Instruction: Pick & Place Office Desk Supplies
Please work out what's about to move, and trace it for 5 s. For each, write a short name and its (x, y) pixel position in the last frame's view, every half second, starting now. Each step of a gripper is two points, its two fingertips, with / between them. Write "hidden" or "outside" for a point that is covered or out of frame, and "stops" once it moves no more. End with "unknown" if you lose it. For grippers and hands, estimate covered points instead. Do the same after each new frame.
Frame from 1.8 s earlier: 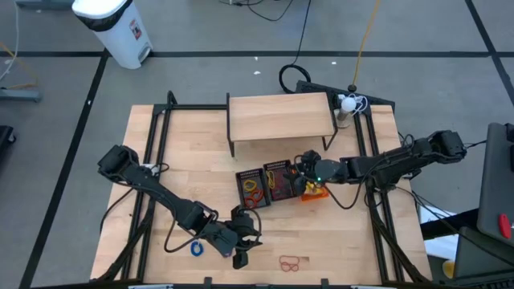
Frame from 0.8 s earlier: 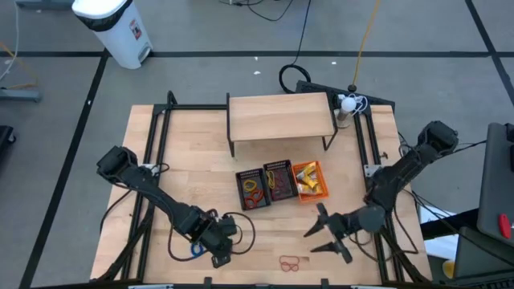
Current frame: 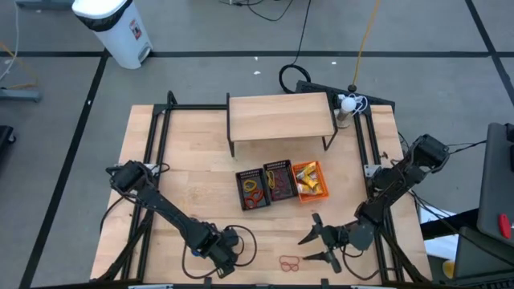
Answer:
purple hair tie: hidden hidden hidden hidden hidden hidden hidden hidden (236, 237) (245, 205) (254, 193)
robot's left gripper: (222, 252)/(225, 258) (221, 254)/(224, 260) (221, 254)/(223, 260) (221, 254)/(223, 260) (221, 253)/(224, 259) (221, 252)/(224, 258) (222, 257)/(222, 257) (224, 258)/(224, 258) (234, 234)/(234, 234) (245, 201)/(245, 201) (248, 184)/(248, 184)

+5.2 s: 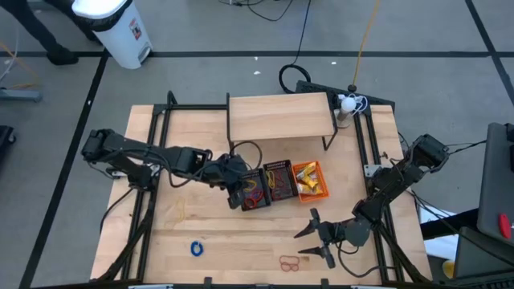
robot's left gripper: (248, 184)/(249, 186) (234, 200)/(236, 206) (222, 222)/(224, 229) (222, 221)/(224, 228) (223, 220)/(225, 227) (224, 221)/(226, 228) (228, 225)/(231, 232) (228, 225)/(230, 232) (229, 224)/(230, 232) (232, 217)/(234, 225) (234, 213)/(236, 221)
robot's right gripper: (298, 252)/(295, 238) (299, 253)/(295, 240) (304, 252)/(302, 240) (297, 258)/(294, 246) (295, 260)/(293, 248) (298, 262)/(295, 250) (300, 248)/(299, 237) (300, 236)/(300, 229) (293, 250)/(292, 246) (295, 265)/(292, 255) (295, 261)/(292, 251)

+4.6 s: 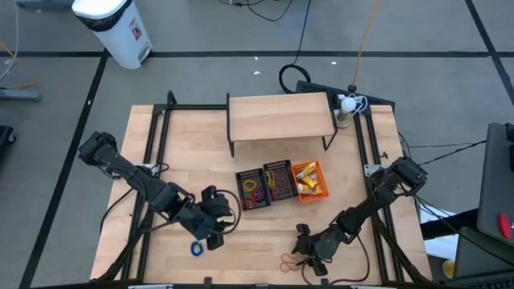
robot's right gripper: (296, 264)/(292, 253) (295, 261)/(292, 251) (292, 253)/(290, 245) (293, 244)/(293, 244) (301, 219)/(301, 219) (301, 223)/(301, 223) (303, 263)/(300, 258) (300, 262)/(295, 248) (294, 267)/(290, 254) (294, 262)/(289, 250) (297, 249)/(294, 239)

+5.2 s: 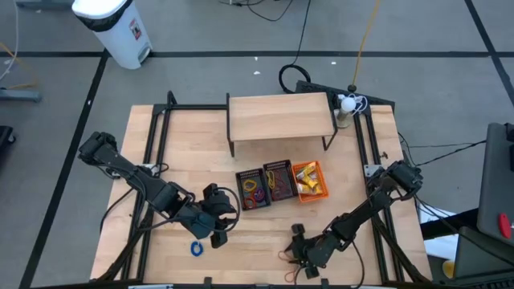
robot's right gripper: (298, 245)/(295, 236) (298, 241)/(297, 235) (298, 241)/(298, 241) (290, 243)/(290, 243) (296, 256)/(295, 253) (298, 261)/(295, 247) (295, 265)/(293, 252) (297, 268)/(295, 256) (297, 268)/(296, 256) (291, 266)/(285, 252) (289, 257)/(285, 246)

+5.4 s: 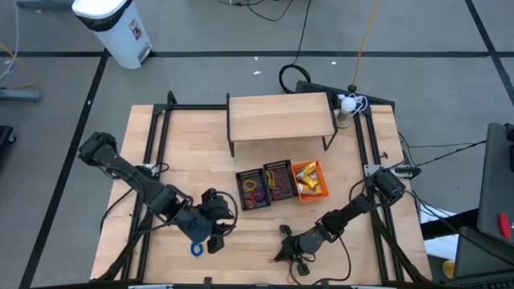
red rubber band: (284, 267) (285, 262) (285, 231) (285, 200) (286, 183) (284, 183) stops
robot's left gripper: (235, 219)/(236, 227) (235, 219)/(237, 227) (237, 220)/(238, 228) (246, 207)/(247, 216) (254, 189)/(255, 198) (255, 182)/(257, 191) (228, 203)/(229, 211) (197, 215)/(201, 221) (164, 215)/(169, 219) (176, 221)/(181, 226) (177, 218)/(181, 223)
robot's right gripper: (286, 252)/(286, 252) (283, 246)/(283, 246) (289, 221)/(289, 221) (289, 196)/(289, 196) (286, 177)/(286, 176) (283, 179)/(286, 171) (286, 222)/(282, 210) (293, 244)/(287, 231) (294, 247)/(288, 234) stops

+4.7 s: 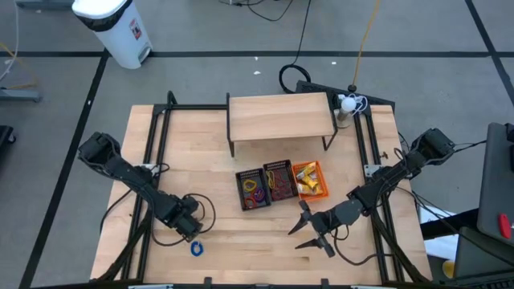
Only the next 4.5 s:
yellow rubber band: hidden hidden hidden hidden hidden hidden (239, 192) (242, 195) (256, 205) (268, 210)
robot's left gripper: (176, 220)/(180, 225) (177, 218)/(181, 223) (174, 215)/(179, 220) (174, 217)/(178, 221) (176, 220)/(176, 220) (186, 223)/(186, 223) (221, 206)/(221, 206) (241, 206)/(241, 206) (254, 215)/(254, 215) (268, 217)/(268, 217)
robot's right gripper: (295, 247)/(289, 235) (295, 247)/(289, 235) (295, 247)/(289, 235) (295, 247)/(289, 235) (295, 247)/(289, 235) (294, 246)/(288, 233) (288, 238)/(283, 225) (279, 219)/(276, 205) (277, 213)/(274, 199) (277, 213)/(274, 199)

